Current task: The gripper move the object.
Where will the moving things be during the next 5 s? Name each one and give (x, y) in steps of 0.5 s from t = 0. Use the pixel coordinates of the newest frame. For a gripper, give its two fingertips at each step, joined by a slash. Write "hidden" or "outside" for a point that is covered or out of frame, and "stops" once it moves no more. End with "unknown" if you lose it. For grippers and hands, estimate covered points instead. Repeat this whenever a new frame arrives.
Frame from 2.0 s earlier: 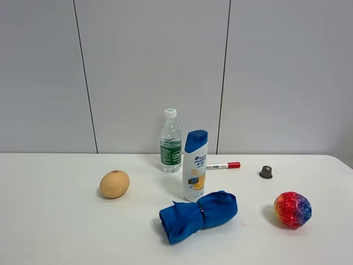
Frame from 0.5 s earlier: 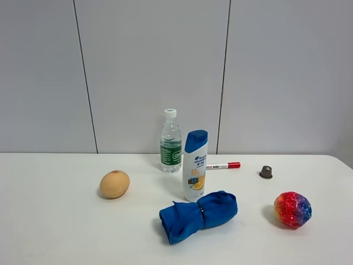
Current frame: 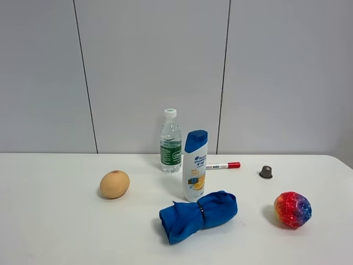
multicolored speckled ball: (293, 210) (293, 210) (293, 210) (293, 210) (293, 210) (293, 204) (293, 195) (278, 167) (189, 152) (120, 172) (111, 203)
black robot gripper: outside outside (307, 177)/(352, 173) (286, 190)/(334, 185) (270, 203)/(318, 199) (269, 204)/(313, 200) (271, 200)/(310, 196) (256, 176)/(294, 170) (168, 167)/(197, 155) (105, 193)/(123, 174) (99, 225)/(115, 204)

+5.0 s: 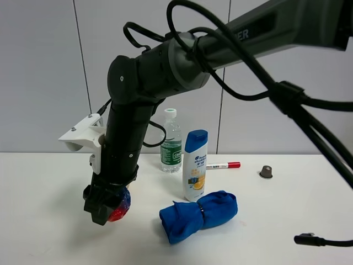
multicolored speckled ball: (111, 202) (106, 213) (107, 222) (110, 228) (111, 230) (111, 228) (111, 229) stops
black robot gripper: (100, 224)/(116, 203) (96, 236)/(111, 214) (97, 245)/(112, 222) (99, 251)/(115, 228) (98, 249)/(114, 224) (95, 237)/(112, 210) outside outside outside outside outside

